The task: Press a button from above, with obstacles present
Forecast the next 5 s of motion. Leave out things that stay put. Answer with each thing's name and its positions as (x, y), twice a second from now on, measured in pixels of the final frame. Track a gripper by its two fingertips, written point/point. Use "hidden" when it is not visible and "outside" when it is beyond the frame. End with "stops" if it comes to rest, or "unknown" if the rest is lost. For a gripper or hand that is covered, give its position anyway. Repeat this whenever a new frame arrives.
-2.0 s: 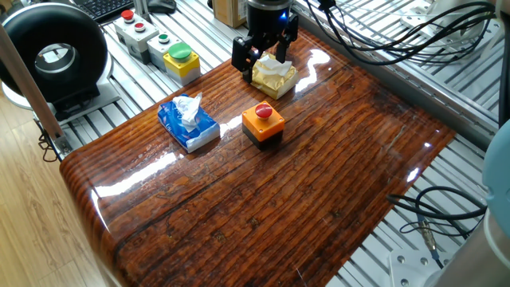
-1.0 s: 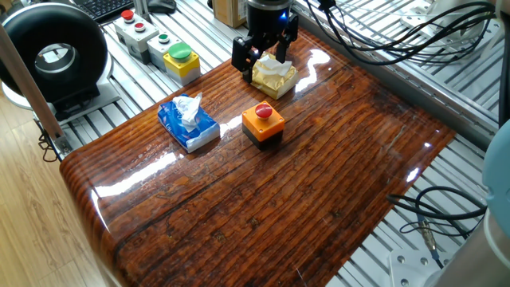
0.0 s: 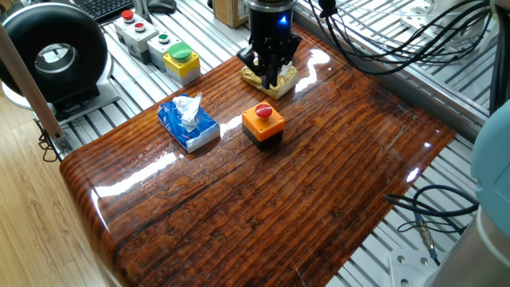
gripper: (269, 87)/(269, 86) (271, 87)/(271, 87) (273, 86)/(273, 86) (276, 88)/(277, 88) (273, 93)/(273, 92) (270, 96)/(271, 96) (268, 98)/(268, 98) (269, 98)/(270, 98) (275, 100)/(276, 99) (278, 101)/(279, 101) (272, 101)/(272, 101)

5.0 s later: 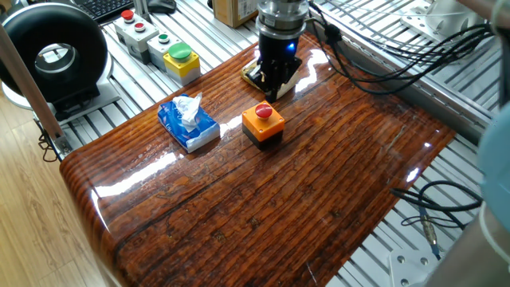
gripper: (270, 101)/(271, 101) (264, 103)/(265, 103) (263, 106)/(264, 106) (264, 107)/(264, 107) (265, 108)/(265, 108) (265, 109)/(265, 109) (264, 111)/(265, 111) (267, 105)/(268, 105) (267, 104)/(267, 104) (264, 103)/(264, 102) (262, 101)/(263, 101)

